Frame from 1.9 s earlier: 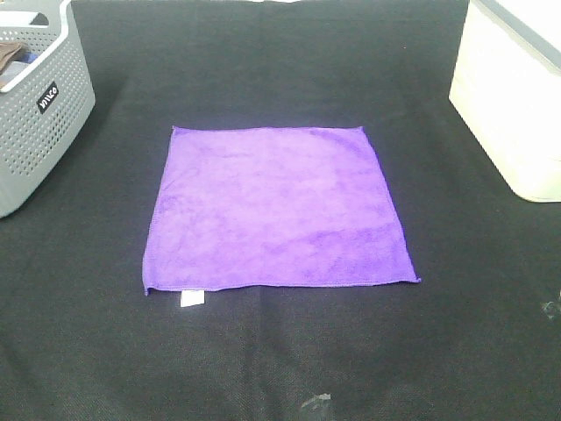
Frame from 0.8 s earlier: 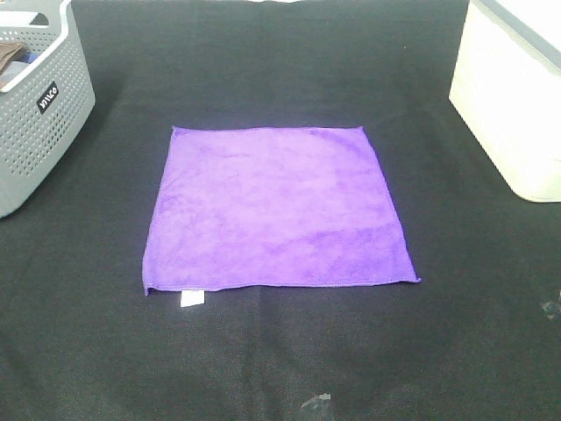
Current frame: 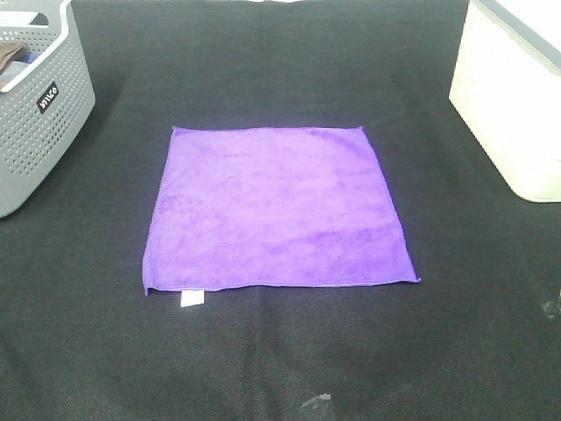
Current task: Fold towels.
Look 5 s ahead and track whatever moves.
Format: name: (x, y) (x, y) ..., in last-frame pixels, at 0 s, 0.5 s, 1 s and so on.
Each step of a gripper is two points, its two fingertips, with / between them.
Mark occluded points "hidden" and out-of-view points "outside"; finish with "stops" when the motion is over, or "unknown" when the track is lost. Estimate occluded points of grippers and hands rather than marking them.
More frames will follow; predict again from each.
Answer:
left gripper: outside outside outside outside outside (132, 203)/(58, 216) (149, 221)/(77, 235) (168, 237)/(100, 255) (176, 240)/(111, 262) (201, 245)/(136, 266) (206, 257)/(162, 270)
right gripper: outside outside outside outside outside (415, 188)/(487, 203) (397, 207)/(463, 229) (379, 231)/(439, 257) (379, 234)/(439, 257) (366, 232)/(423, 255) (364, 246)/(402, 260)

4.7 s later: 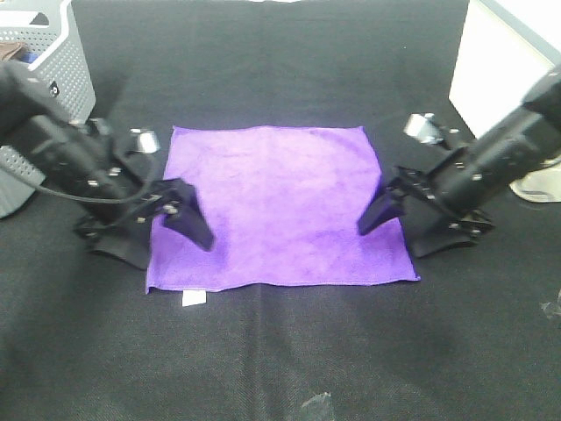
purple towel: (276, 210) (278, 210) (278, 210) (263, 207) (258, 189) (260, 184) stops
left gripper: (210, 247)/(146, 267) (204, 261)/(170, 271) (192, 273)/(185, 275) (145, 264)/(139, 265) (132, 192)/(126, 193) (154, 176)/(148, 178) (175, 161)/(170, 163) (182, 164)/(176, 165) (184, 170)/(165, 172) (182, 153)/(133, 153) (168, 134)/(120, 136)
right gripper: (360, 232)/(415, 254) (366, 253)/(395, 263) (372, 266)/(378, 266) (377, 230)/(383, 230) (364, 168)/(371, 169) (360, 163)/(367, 164) (357, 157)/(363, 158) (357, 169)/(364, 170) (360, 173)/(376, 178) (357, 146)/(394, 153) (357, 100)/(397, 110)

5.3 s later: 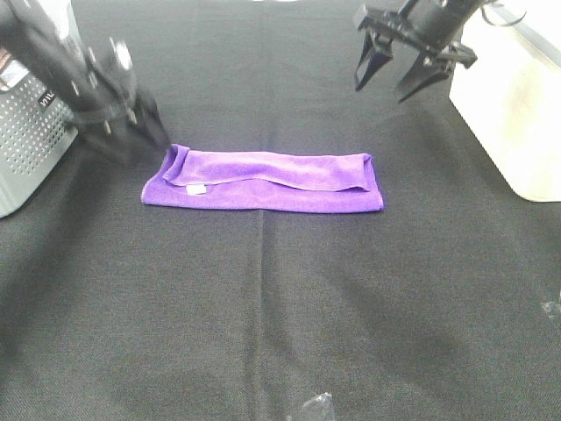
purple towel: (263, 182) (263, 182) (266, 182) (270, 182) (253, 171) (265, 172) (294, 175) (306, 175) (309, 175) (328, 178) (329, 178)
left gripper: (167, 147)/(125, 163) (174, 163)/(134, 174) (190, 173)/(166, 179) (208, 182)/(199, 184) (192, 153)/(185, 155) (228, 150)/(222, 153) (294, 157)/(288, 158) (327, 157)/(321, 159) (338, 158)/(332, 160) (389, 131)/(353, 142) (337, 107)/(297, 106)
right gripper: (357, 89)/(398, 101) (358, 79)/(400, 91) (359, 78)/(401, 91) (359, 79)/(401, 91) (365, 53)/(409, 65) (379, 15)/(424, 22) outside outside outside outside outside

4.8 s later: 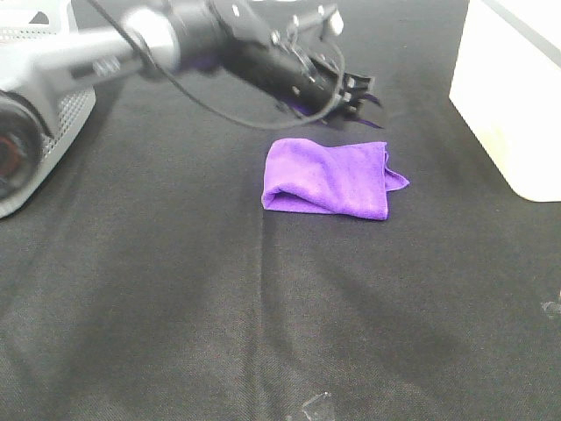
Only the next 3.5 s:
left gripper: (382, 128)/(345, 129) (269, 75)/(225, 73) (156, 21)/(105, 16) outside outside outside outside outside

